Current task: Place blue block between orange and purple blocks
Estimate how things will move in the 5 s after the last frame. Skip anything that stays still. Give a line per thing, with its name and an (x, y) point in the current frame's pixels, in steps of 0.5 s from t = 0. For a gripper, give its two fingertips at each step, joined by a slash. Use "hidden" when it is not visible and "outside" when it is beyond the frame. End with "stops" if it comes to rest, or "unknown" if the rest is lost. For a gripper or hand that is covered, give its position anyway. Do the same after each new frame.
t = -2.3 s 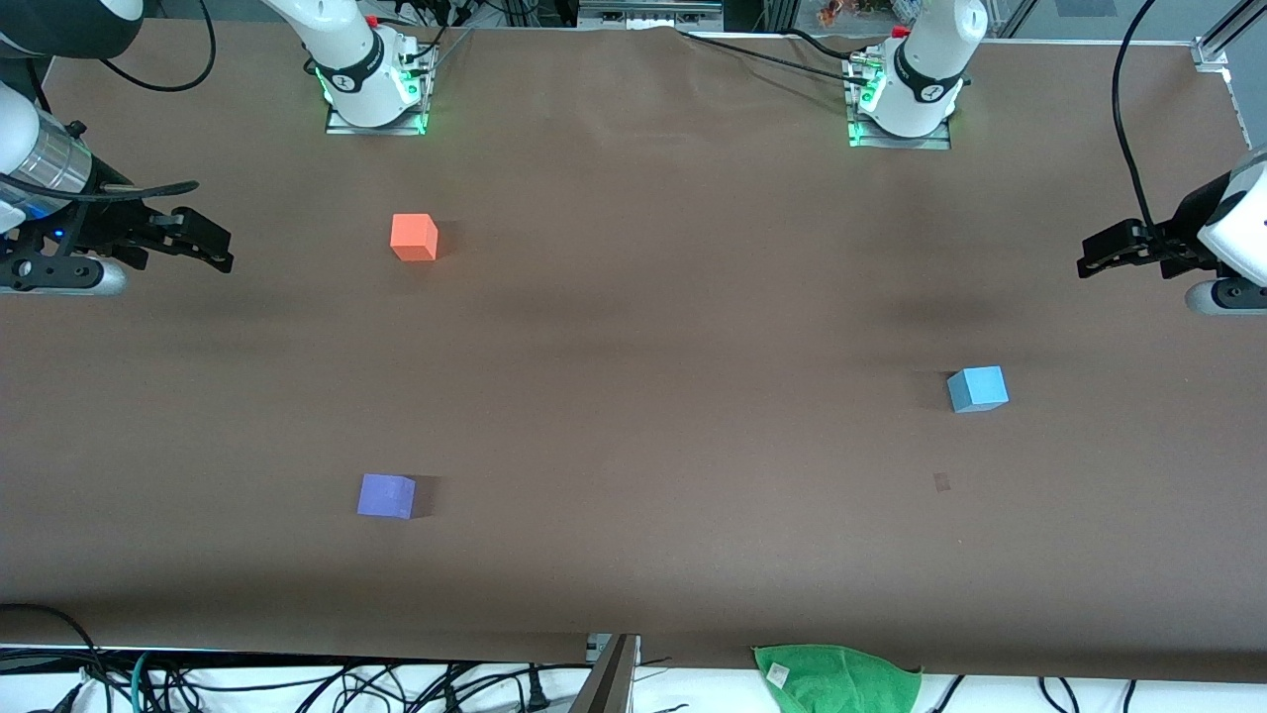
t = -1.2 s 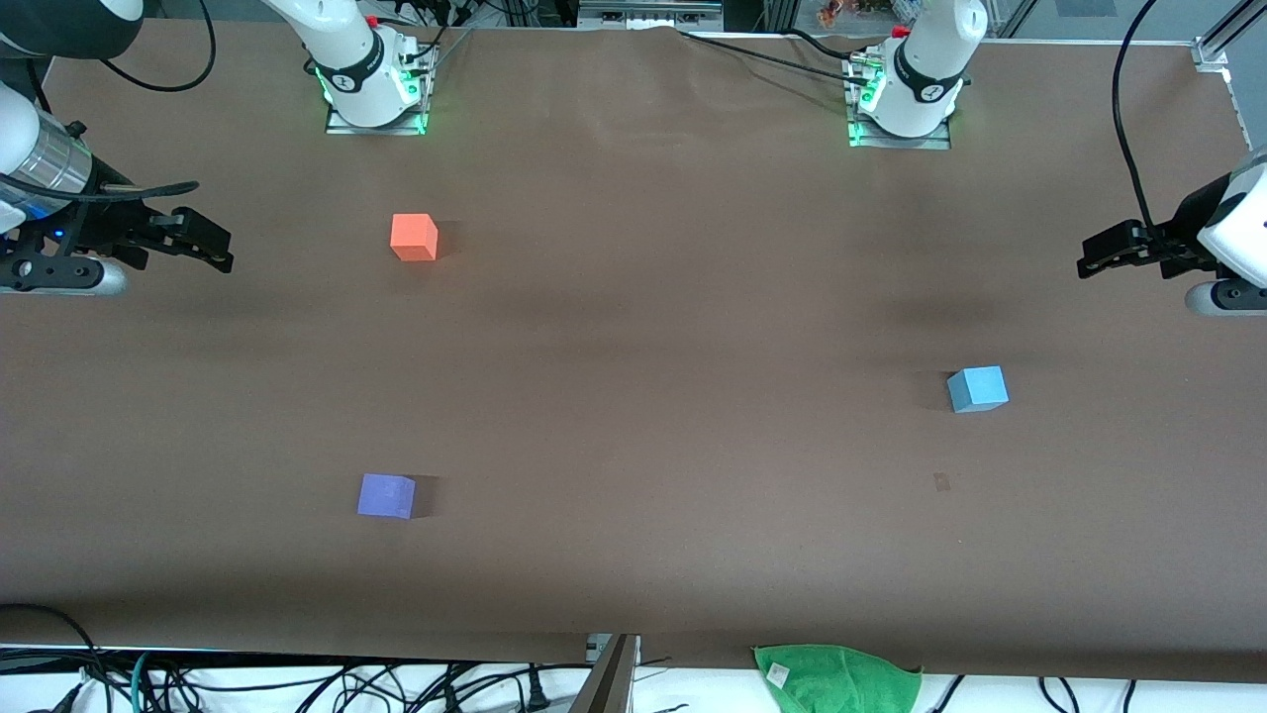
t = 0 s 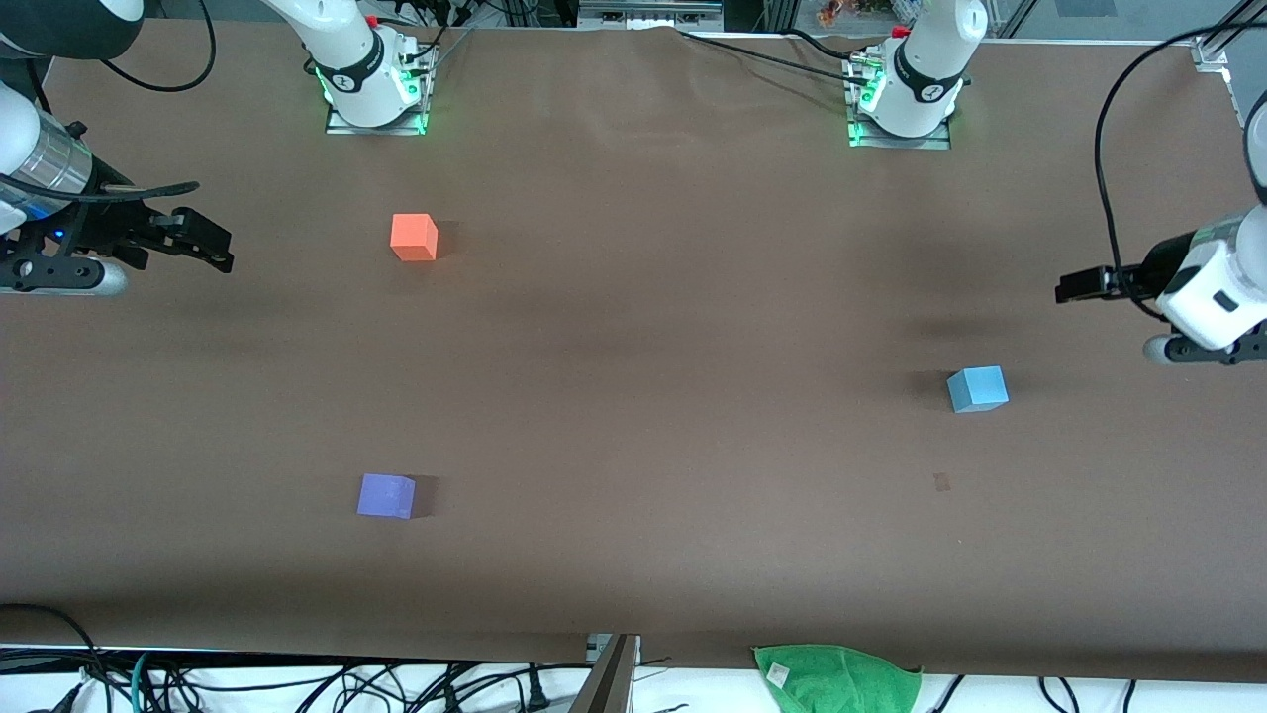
light blue block: (978, 388) (978, 388) (978, 388) (978, 388) (978, 388) (958, 401) (844, 406) (708, 399) hidden hidden (636, 384)
robot's left gripper: (1060, 294)/(1130, 292) (1017, 363)/(1078, 360) (977, 390)/(1031, 387) (965, 394)/(1016, 390) (958, 391)/(998, 388) (956, 399)/(987, 396) (839, 409)/(872, 405) (685, 395)/(717, 389) (623, 386)/(655, 379) (609, 382)/(655, 369) (667, 397)/(726, 384)

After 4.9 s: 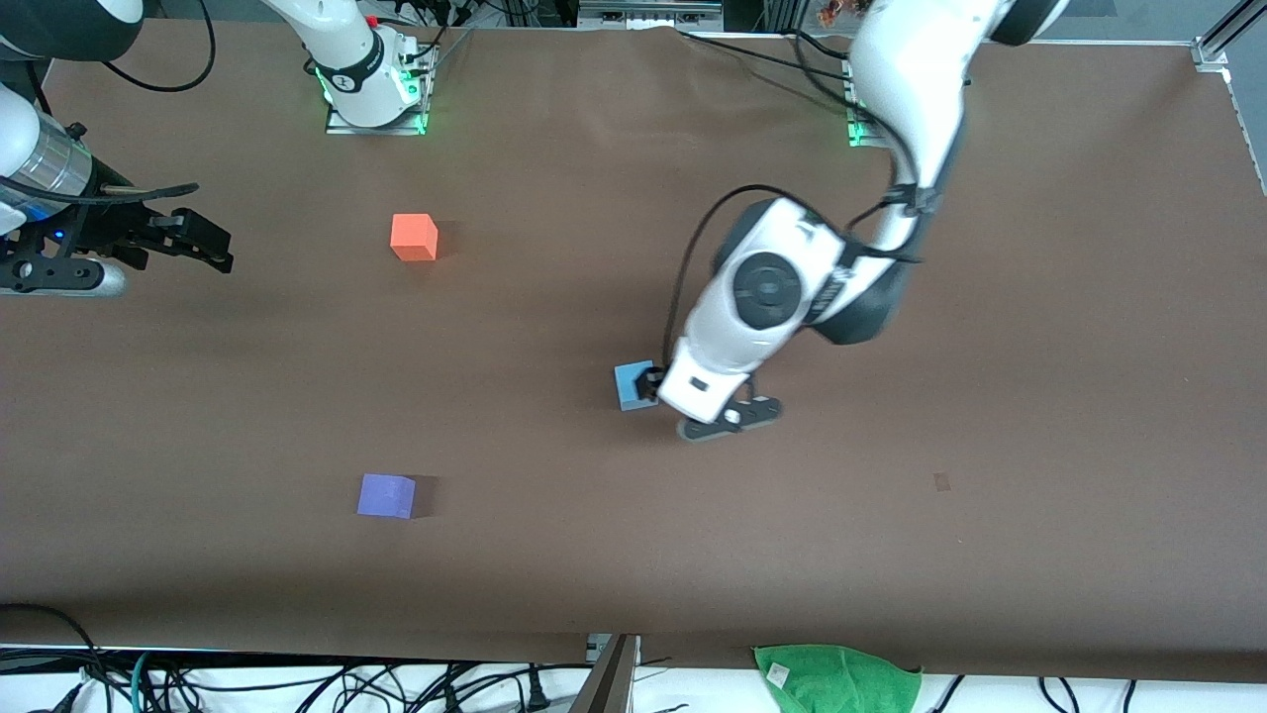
robot's left gripper: (653, 393)/(711, 380) (826, 422)/(883, 398) (1027, 326)/(1093, 316) (1103, 276)/(1176, 271) (1091, 272)/(1165, 270) (1079, 265)/(1156, 265) stops
robot's right gripper: (149, 263)/(226, 266) (149, 263)/(226, 266) (149, 263)/(226, 266) (150, 264)/(226, 266) (160, 271)/(236, 273) (284, 313)/(352, 306) (408, 328)/(471, 312) (580, 346)/(636, 333) (609, 369)/(660, 354) (608, 386)/(659, 370) (611, 386)/(661, 370)

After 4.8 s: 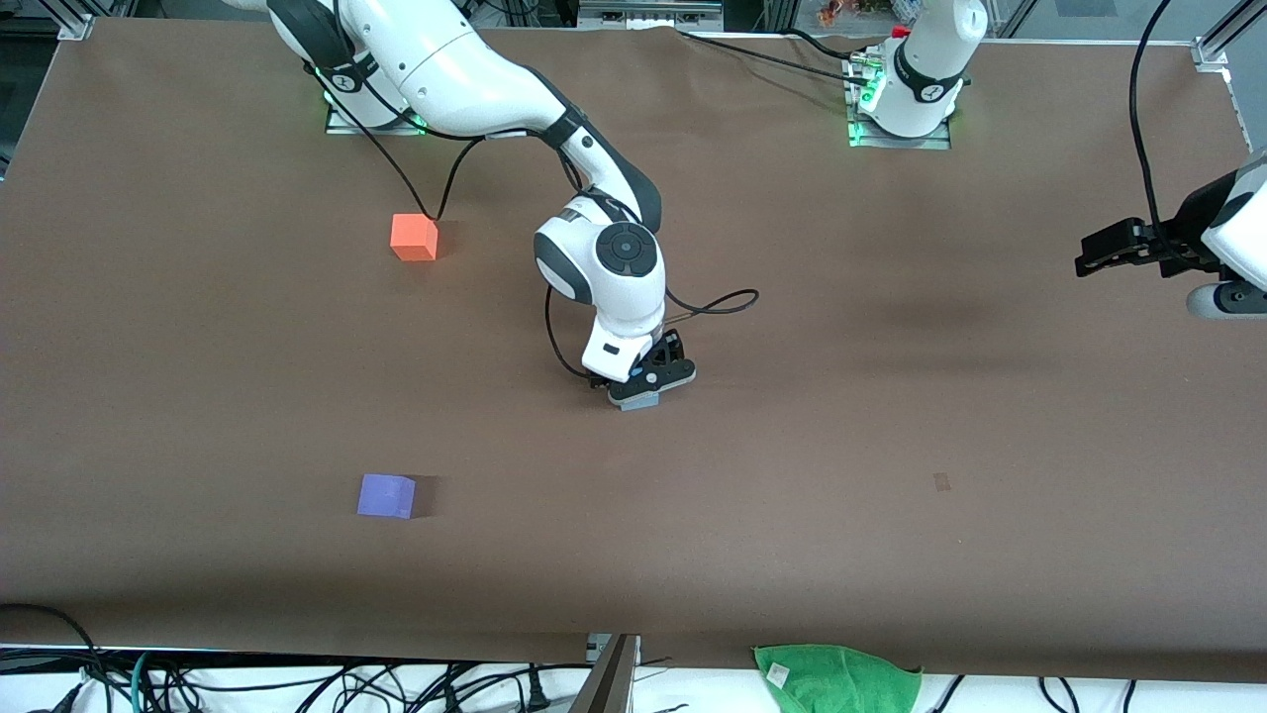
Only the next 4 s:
light blue block: (636, 384) (638, 388) (600, 394) (501, 404) (409, 376) (401, 351) stops
robot's right gripper: (610, 387)/(660, 371) (613, 385)/(661, 368) (608, 400)/(640, 390) (493, 403)/(530, 399) (364, 375)/(399, 374) (382, 344)/(413, 343) (386, 348)/(417, 347) (371, 351)/(421, 350) (333, 353)/(392, 352)

